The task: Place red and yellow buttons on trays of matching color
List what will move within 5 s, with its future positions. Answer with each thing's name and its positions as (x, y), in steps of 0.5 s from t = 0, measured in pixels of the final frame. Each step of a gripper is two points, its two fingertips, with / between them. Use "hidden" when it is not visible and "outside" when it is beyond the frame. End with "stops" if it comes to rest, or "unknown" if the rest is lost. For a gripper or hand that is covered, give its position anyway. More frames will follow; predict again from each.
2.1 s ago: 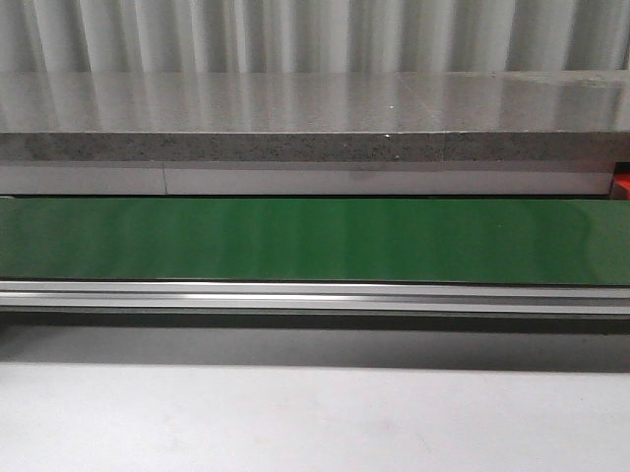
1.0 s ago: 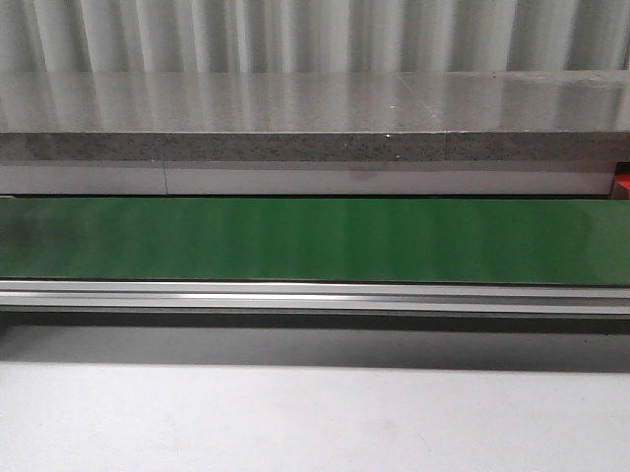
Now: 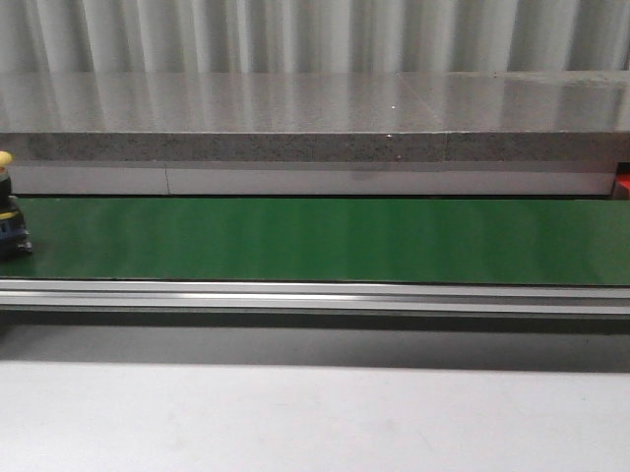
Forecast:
yellow push button: (2, 207) (33, 206) (70, 206) (112, 206) (153, 206) (191, 206) (232, 207) (273, 207) (313, 208) (354, 208) (394, 208)
red push button: hidden hidden hidden hidden hidden hidden hidden hidden hidden (4, 202) (22, 202)

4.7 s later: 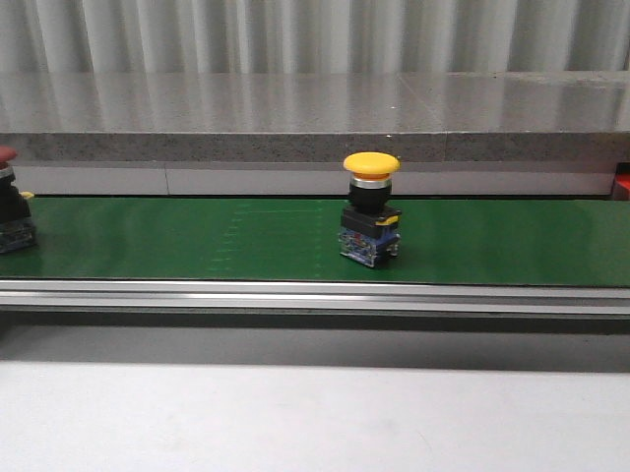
yellow push button: (370, 208) (410, 208) (451, 209) (494, 209) (535, 209) (561, 208) hidden hidden hidden hidden hidden
red push button: (4, 202) (34, 202) (71, 202) (110, 202) (148, 202) (186, 202) (224, 202) (262, 202) (300, 203) (339, 203) (376, 203)
robot's right gripper: outside outside outside outside (581, 185)/outside (554, 203)/(591, 199) outside outside outside outside outside

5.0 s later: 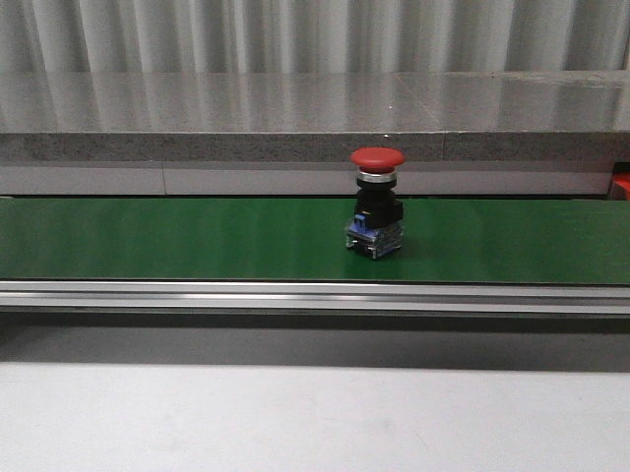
red push button: (376, 203) (419, 203) (462, 203) (505, 204) (539, 203) hidden hidden hidden hidden hidden hidden
robot's right gripper: outside outside outside (576, 142)/(626, 141) (530, 204)/(565, 197) (575, 105)/(608, 102) outside outside outside outside outside

